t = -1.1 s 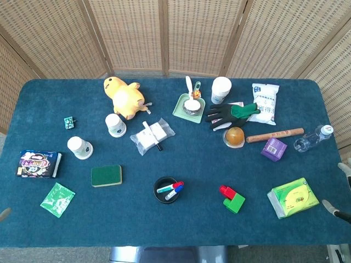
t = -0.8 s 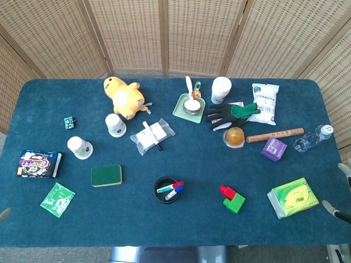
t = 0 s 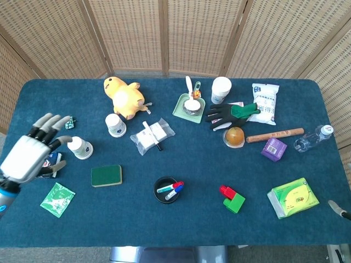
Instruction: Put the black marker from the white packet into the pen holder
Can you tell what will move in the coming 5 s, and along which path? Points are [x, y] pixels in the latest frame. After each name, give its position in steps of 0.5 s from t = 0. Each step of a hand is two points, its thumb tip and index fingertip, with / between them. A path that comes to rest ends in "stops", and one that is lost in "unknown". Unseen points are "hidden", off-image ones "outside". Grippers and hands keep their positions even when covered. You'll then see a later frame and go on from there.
left robot hand: [65, 162]/[71, 139] [94, 139]/[103, 119] [124, 137]/[136, 118] [137, 138]/[149, 121] [140, 140]/[152, 123] [145, 140]/[157, 125] [149, 139]/[160, 125] [152, 139]/[161, 128] [154, 139]/[160, 132] [154, 138]/[160, 133] [150, 139]/[158, 133]
right robot hand: [330, 202]/[350, 165] [330, 201]/[350, 165] [331, 198]/[350, 163] [336, 195]/[350, 161] [338, 194]/[350, 160] [341, 193]/[350, 159] [343, 193]/[350, 159] [344, 193]/[350, 159] stops

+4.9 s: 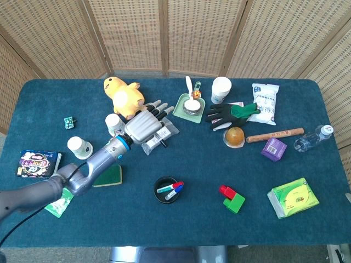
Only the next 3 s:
black-capped white marker: [154, 133] [139, 141] [145, 155] [165, 168] [171, 175] hidden [168, 187]
left robot hand: [153, 137]/[160, 130] [140, 148]/[149, 142] [144, 158]/[152, 154] [160, 169]/[170, 168] [166, 174]/[177, 175] [166, 171]/[182, 173] [108, 144]/[121, 126]

